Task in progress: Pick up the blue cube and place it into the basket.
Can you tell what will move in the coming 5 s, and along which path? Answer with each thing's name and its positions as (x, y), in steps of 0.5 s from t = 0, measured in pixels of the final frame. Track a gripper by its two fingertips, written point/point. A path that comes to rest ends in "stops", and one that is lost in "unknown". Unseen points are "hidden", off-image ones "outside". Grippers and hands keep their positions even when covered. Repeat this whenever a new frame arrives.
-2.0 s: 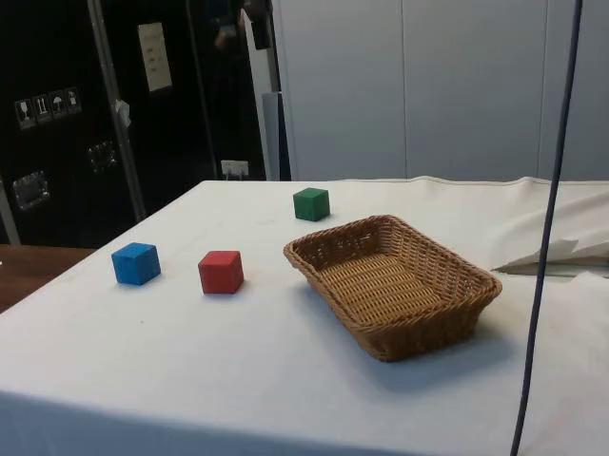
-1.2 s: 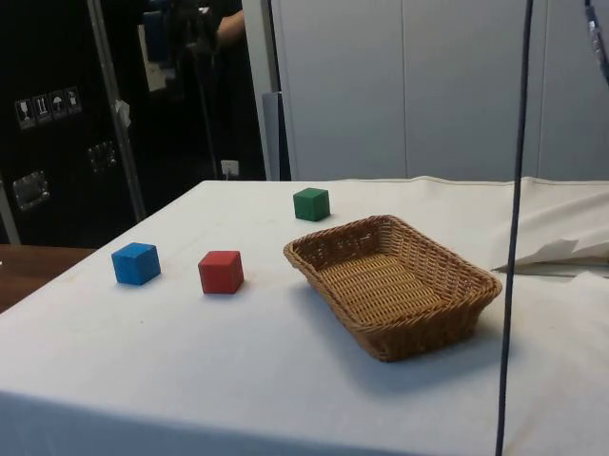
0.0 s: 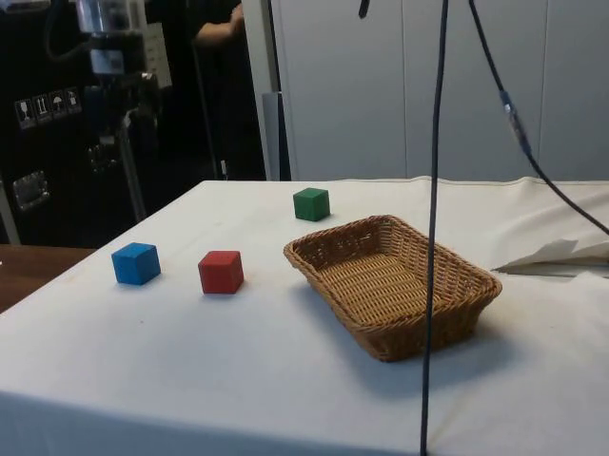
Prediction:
blue cube: (136, 264) (136, 264) (136, 264) (136, 264) (136, 264) (136, 264) (135, 263) (129, 248) (129, 225) (135, 206) (150, 198)
robot gripper: (108, 163)/(149, 150) (110, 200)/(149, 182) (115, 235)/(151, 213) (120, 257)/(154, 234) (119, 265)/(153, 242) (120, 274)/(152, 250) (125, 272)/(147, 254) (121, 258)/(140, 241) (120, 235)/(139, 219) (127, 216)/(146, 200) (142, 207)/(160, 192)

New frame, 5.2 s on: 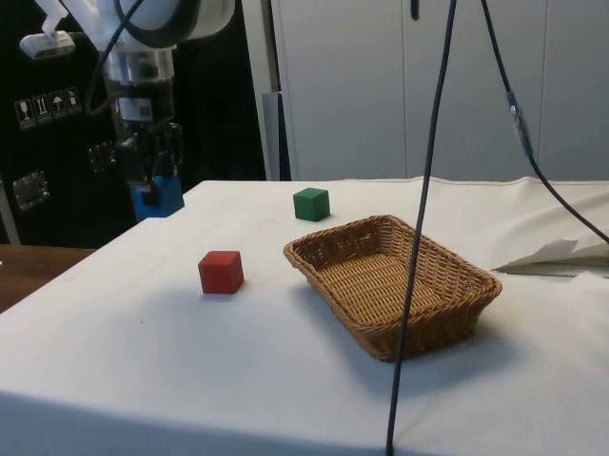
blue cube: (157, 197) (181, 196) (209, 198) (236, 202) (257, 207) (279, 210) (303, 214) (330, 228) (359, 248) (370, 257) (370, 258)
robot gripper: (149, 205)/(167, 191) (174, 205)/(191, 190) (203, 207)/(217, 191) (230, 210)/(243, 195) (253, 215)/(264, 200) (275, 218)/(284, 202) (300, 223)/(307, 207) (328, 237)/(333, 221) (359, 258)/(361, 240) (369, 267)/(371, 248) (365, 264)/(371, 243)

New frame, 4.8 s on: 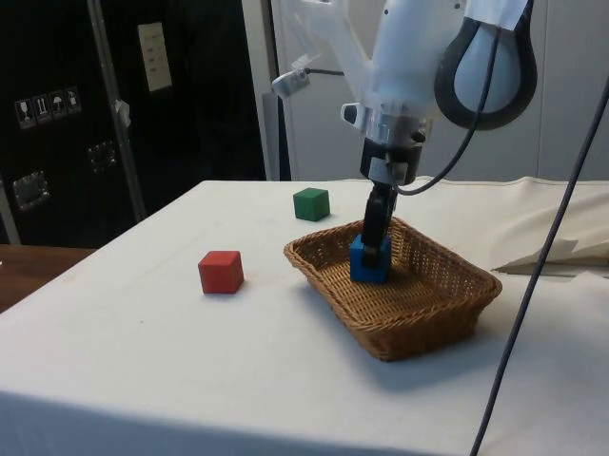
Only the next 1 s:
robot gripper: (369, 268)/(371, 249) (359, 258)/(371, 234) (336, 226)/(354, 204)

